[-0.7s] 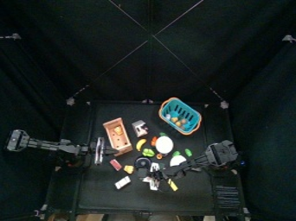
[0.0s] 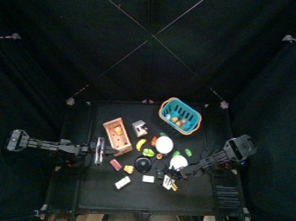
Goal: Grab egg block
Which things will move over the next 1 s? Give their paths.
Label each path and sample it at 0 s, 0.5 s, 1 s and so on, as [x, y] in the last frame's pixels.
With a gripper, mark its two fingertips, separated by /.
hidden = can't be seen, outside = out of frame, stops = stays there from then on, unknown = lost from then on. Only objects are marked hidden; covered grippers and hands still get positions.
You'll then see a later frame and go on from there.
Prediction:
robot's right gripper: [159, 186]/[162, 176] [167, 189]/[173, 180] [169, 189]/[174, 182]

